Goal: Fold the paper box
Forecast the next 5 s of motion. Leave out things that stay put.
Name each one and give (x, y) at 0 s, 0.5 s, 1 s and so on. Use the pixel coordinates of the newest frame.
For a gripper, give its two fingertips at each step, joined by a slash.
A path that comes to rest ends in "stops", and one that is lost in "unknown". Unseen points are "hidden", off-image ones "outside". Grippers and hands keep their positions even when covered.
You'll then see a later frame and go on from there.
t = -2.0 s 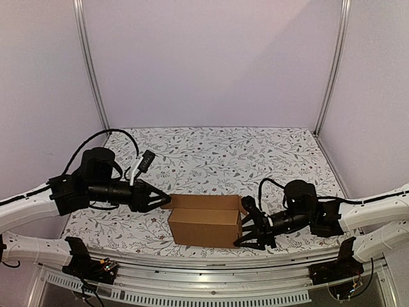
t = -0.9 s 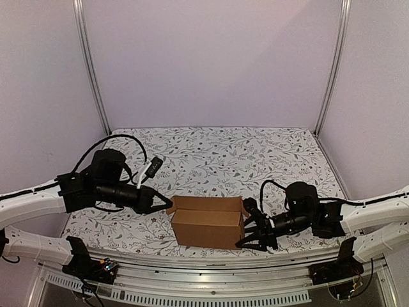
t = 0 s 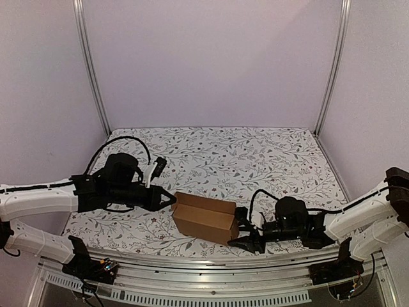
brown cardboard box: (204, 218) (203, 220) (202, 222) (202, 223) (203, 221) (210, 219) (214, 218) (215, 219) stops
robot's left gripper: (176, 201)/(176, 201) (174, 205)/(174, 205) (174, 207)/(174, 207) (173, 208)/(173, 208) (173, 209)/(173, 209) (179, 213)/(180, 213) (184, 210)/(184, 210) (186, 209)/(186, 209) stops
robot's right gripper: (229, 241)/(232, 227) (225, 243)/(228, 230) (224, 243)/(228, 230) (224, 242)/(229, 229) (224, 240)/(230, 227) (226, 231)/(237, 215) (226, 230)/(239, 214) (220, 231)/(235, 214) (228, 225)/(247, 204) (252, 205)/(273, 185) (258, 214)/(269, 205)

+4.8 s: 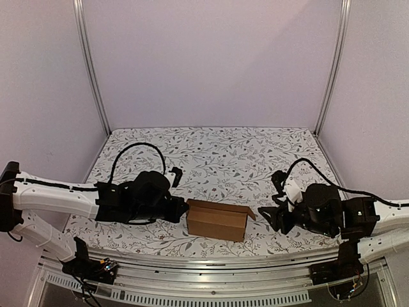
robot's right gripper: (258, 210)/(272, 198) (256, 217)/(265, 209) (252, 215)/(256, 212) (252, 214)/(252, 214) (247, 212)/(247, 212) (245, 209)/(245, 209) (242, 210)/(248, 208) (246, 212)/(251, 210) (247, 213)/(251, 212) (251, 216)/(252, 216) (251, 216)/(251, 216)

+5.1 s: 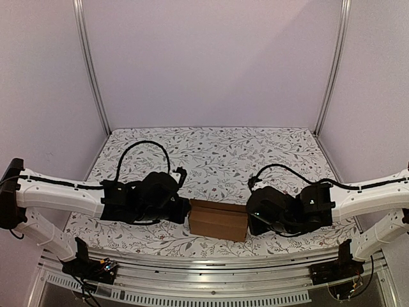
brown cardboard box: (219, 220) (218, 220) (217, 220) (217, 220) (217, 221) (217, 224) (218, 226) (219, 226) (219, 227) (217, 244) (215, 249)
robot's left gripper: (189, 209)/(190, 209) (189, 209)/(189, 209) (189, 209)/(189, 209) (189, 209)/(189, 209) (189, 210)/(190, 210) (188, 218)/(188, 218) (188, 219)/(188, 219) (188, 219)/(189, 219) (191, 219)/(191, 220) (181, 227)/(190, 230) (173, 234)/(182, 238)
robot's right gripper: (251, 216)/(251, 216) (248, 216)/(248, 216) (247, 216)/(247, 216) (246, 216)/(246, 216) (246, 219)/(246, 219) (246, 222)/(246, 222) (234, 225)/(249, 223) (238, 201)/(249, 200) (222, 203)/(222, 203) (217, 217)/(217, 217) (220, 224)/(220, 224)

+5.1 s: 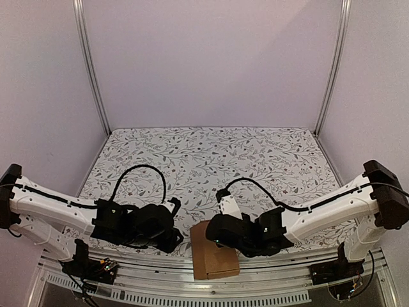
brown cardboard box: (215, 249) (220, 248) (223, 246) (225, 244) (226, 243) (228, 244) (229, 244) (226, 243) (224, 241) (220, 235) (210, 233)
robot's left gripper: (174, 236)/(183, 239) (194, 249)/(194, 249) (194, 253)/(195, 253) (202, 251)/(202, 251) (204, 247)/(204, 247) (203, 241)/(203, 241) (206, 243)/(207, 243) (207, 243)/(208, 243) (208, 243)/(208, 243) (205, 229)/(205, 229) (206, 217)/(206, 217)
robot's right gripper: (220, 221)/(220, 221) (240, 231)/(240, 231) (228, 236)/(228, 236) (222, 237)/(222, 237) (223, 237)/(223, 237) (250, 222)/(250, 222) (252, 239)/(252, 239) (241, 243)/(241, 243) (237, 241)/(237, 241) (233, 236)/(233, 236) (220, 226)/(220, 226)

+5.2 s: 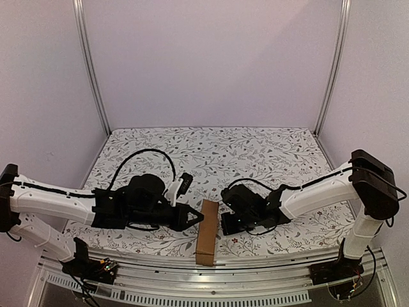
robot's left gripper: (203, 217)/(203, 217) (204, 224)/(204, 224) (210, 240)/(210, 240) (209, 242)/(209, 242) (210, 242)/(210, 242) (210, 242)/(210, 242) (210, 237)/(210, 237) (213, 213)/(213, 213) (219, 218)/(219, 218) stops
robot's right gripper: (223, 225)/(223, 225) (227, 198)/(227, 198) (215, 190)/(215, 190) (208, 194)/(208, 194) (202, 197)/(202, 197) (203, 200)/(203, 200) (213, 203)/(213, 203) (218, 226)/(218, 226) (207, 238)/(207, 238) (199, 249)/(199, 249) (199, 246)/(199, 246)

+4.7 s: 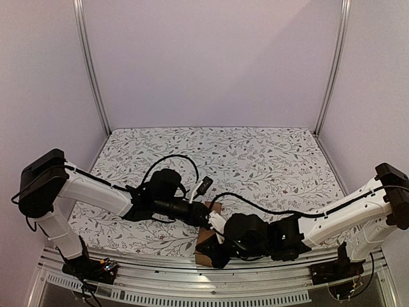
brown cardboard box: (208, 233) (208, 233) (207, 233) (206, 233) (206, 233) (206, 233) (206, 233) (207, 228) (203, 225) (199, 225) (198, 225)
robot's left gripper: (218, 219)/(218, 219) (218, 219)/(218, 219) (218, 219)/(218, 219) (214, 213)/(214, 213) (187, 207)/(187, 207) (185, 234)/(185, 234) (198, 237)/(198, 237) (210, 233)/(210, 233) (200, 221)/(200, 221) (175, 206)/(175, 206) (167, 224)/(167, 224)
robot's right gripper: (197, 250)/(197, 250) (197, 242)/(197, 242) (195, 249)/(195, 249) (207, 234)/(207, 234) (231, 217)/(231, 217) (225, 227)/(225, 227) (218, 227)/(218, 227) (211, 222)/(211, 222) (213, 219)/(213, 219) (211, 211)/(211, 211) (226, 223)/(226, 223)

